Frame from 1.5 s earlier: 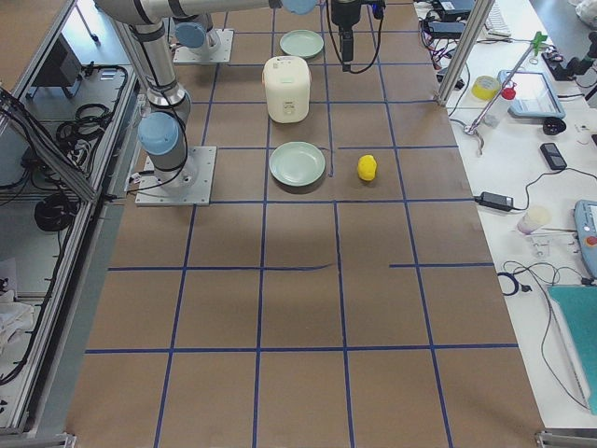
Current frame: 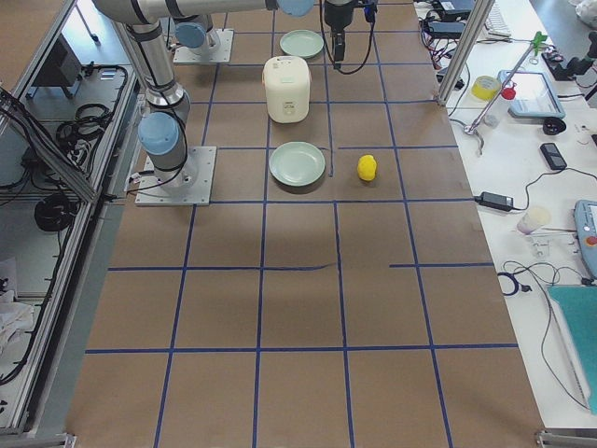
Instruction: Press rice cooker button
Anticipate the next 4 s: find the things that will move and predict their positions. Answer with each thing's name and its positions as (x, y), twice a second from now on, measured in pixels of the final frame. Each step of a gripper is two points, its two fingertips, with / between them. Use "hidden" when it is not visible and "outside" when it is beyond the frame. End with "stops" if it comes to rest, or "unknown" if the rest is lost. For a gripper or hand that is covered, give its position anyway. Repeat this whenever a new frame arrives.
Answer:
cream rice cooker: (287, 89) (287, 89) (287, 89) (287, 89) (287, 89) (287, 89) (287, 84) (287, 76) (286, 71)
black robot gripper: (337, 69)/(337, 66) (315, 62)/(315, 59) (300, 69)/(300, 66) (291, 76)/(291, 74) (292, 80)/(292, 78) (293, 81)/(293, 78) (304, 76)/(304, 73) (320, 69)/(320, 66) (331, 63)/(331, 61)

